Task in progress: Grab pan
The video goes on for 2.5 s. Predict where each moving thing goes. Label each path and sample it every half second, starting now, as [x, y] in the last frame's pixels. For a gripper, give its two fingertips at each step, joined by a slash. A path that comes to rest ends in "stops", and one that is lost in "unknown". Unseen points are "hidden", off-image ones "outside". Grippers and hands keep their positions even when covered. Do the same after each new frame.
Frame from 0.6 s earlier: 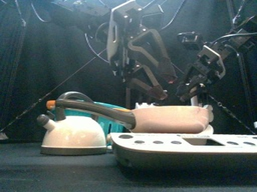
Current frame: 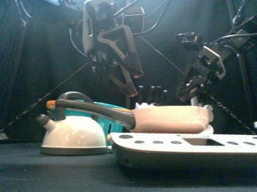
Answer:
pink pan with gray handle: [157, 118] [157, 118] [157, 118] [157, 118] [151, 117] [140, 116]
left gripper: [139, 77]/[133, 95] [136, 105]/[127, 113] [139, 118]/[128, 122] [141, 124]/[131, 127] [140, 124]/[132, 126] [135, 122]/[130, 124]

